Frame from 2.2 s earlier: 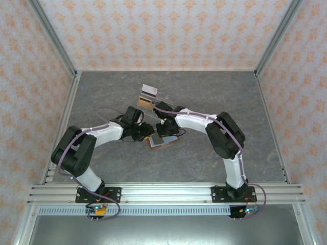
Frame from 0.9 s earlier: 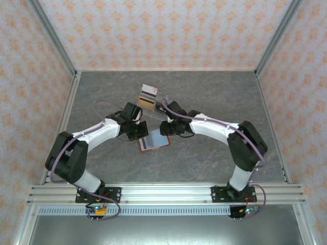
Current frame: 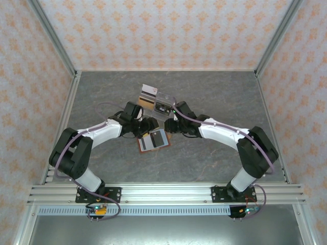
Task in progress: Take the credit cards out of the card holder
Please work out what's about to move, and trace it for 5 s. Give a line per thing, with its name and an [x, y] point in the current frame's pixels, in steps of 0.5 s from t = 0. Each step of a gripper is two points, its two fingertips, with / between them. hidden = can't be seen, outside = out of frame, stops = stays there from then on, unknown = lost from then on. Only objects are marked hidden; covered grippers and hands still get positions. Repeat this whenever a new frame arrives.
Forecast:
black credit card: [157, 139] [157, 139] [157, 139] [157, 139] [156, 139] [152, 137] [147, 136] [142, 134] [145, 122] [150, 112] [151, 110]
robot's left gripper: [149, 133]/[158, 127] [148, 136]/[152, 133] [149, 136]/[153, 133] [149, 137]/[153, 135] [150, 138]/[153, 136] [151, 136]/[153, 135] [151, 135]/[151, 135] [138, 132]/[138, 132] [139, 120]/[139, 120] [145, 109]/[145, 108] [145, 108]/[145, 108]
robot's right gripper: [166, 126]/[171, 126] [159, 133]/[163, 133] [159, 136]/[163, 135] [159, 135]/[162, 135] [160, 135]/[162, 135] [160, 135]/[162, 135] [161, 135]/[162, 135] [158, 135]/[162, 135] [152, 113]/[161, 117] [149, 106]/[155, 111] [150, 108]/[152, 111]

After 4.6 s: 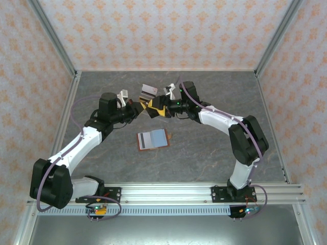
black credit card: [151, 110] [151, 110] [161, 105] [162, 106] stops
robot's left gripper: [145, 107]/[145, 107] [144, 108]/[144, 108] [119, 126]/[133, 116] [109, 130]/[125, 123] [109, 129]/[126, 122] [110, 130]/[127, 123] [112, 130]/[129, 124] [112, 131]/[128, 123] [117, 135]/[131, 126] [132, 135]/[139, 130] [140, 136]/[142, 135]
robot's right gripper: [149, 106]/[154, 111] [151, 109]/[152, 110] [165, 104]/[165, 104] [164, 101]/[164, 101] [163, 103]/[163, 103] [163, 106]/[163, 105] [162, 104]/[165, 101] [154, 117]/[160, 114] [150, 134]/[154, 133] [152, 136]/[153, 136] [152, 137]/[154, 137]

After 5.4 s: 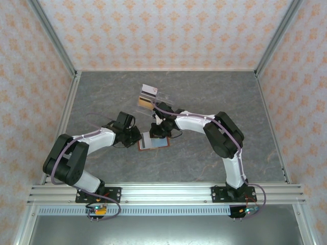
white card with black stripe: [146, 140] [146, 140] [146, 140] [146, 140] [146, 140] [148, 139] [150, 139] [150, 138] [152, 135] [154, 132] [156, 127]
robot's left gripper: [140, 139]/[140, 138] [140, 138]/[140, 138] [140, 138]/[140, 138] [140, 138]/[140, 138] [140, 138]/[141, 138] [138, 140]/[141, 138] [140, 137]/[141, 136] [145, 140]/[145, 140] [146, 139]/[146, 139] [145, 139]/[146, 139] [136, 131]/[144, 126]
robot's right gripper: [152, 137]/[153, 137] [151, 136]/[153, 137] [151, 136]/[153, 137] [151, 138]/[153, 138] [150, 138]/[151, 138] [154, 138]/[154, 138] [155, 137]/[155, 137] [154, 136]/[154, 136] [151, 134]/[153, 135] [154, 136]/[154, 136] [160, 125]/[160, 125]

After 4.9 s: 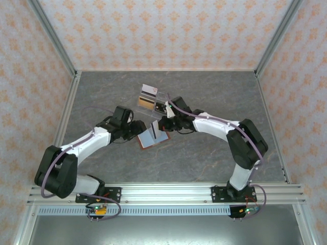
white card with black stripe: [156, 130] [156, 117] [153, 109] [152, 105] [150, 101] [149, 99] [155, 90] [151, 87] [149, 88] stops
robot's left gripper: [138, 133]/[145, 129] [144, 122]/[151, 115] [150, 113]/[152, 110] [150, 106]/[150, 106] [147, 102]/[147, 102] [144, 104]/[146, 101] [130, 121]/[140, 110] [123, 129]/[135, 118] [120, 134]/[133, 123] stops
robot's right gripper: [159, 128]/[159, 128] [160, 116]/[160, 116] [157, 108]/[157, 108] [157, 104]/[158, 106] [154, 102]/[156, 105] [154, 102]/[154, 102] [160, 92]/[160, 92] [154, 87]/[154, 87] [154, 89]/[154, 89] [154, 90]/[155, 88] [155, 92]/[161, 88]

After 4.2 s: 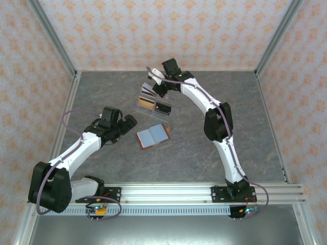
robot's left gripper: [120, 134]/[133, 123] [120, 134]/[133, 123] [121, 134]/[134, 123] [129, 135]/[140, 126] [136, 137]/[144, 131] [139, 138]/[144, 134] [143, 135]/[144, 135] [148, 132]/[148, 132] [143, 125]/[152, 121] [101, 113]/[119, 104] [75, 129]/[92, 119]
robot's right gripper: [154, 90]/[154, 90] [153, 90]/[155, 87] [158, 96]/[165, 93] [153, 125]/[160, 124] [155, 133]/[162, 132] [157, 134]/[163, 133] [157, 134]/[163, 133] [158, 134]/[163, 133] [162, 123]/[173, 122] [203, 95]/[223, 99] [233, 110]/[251, 119]

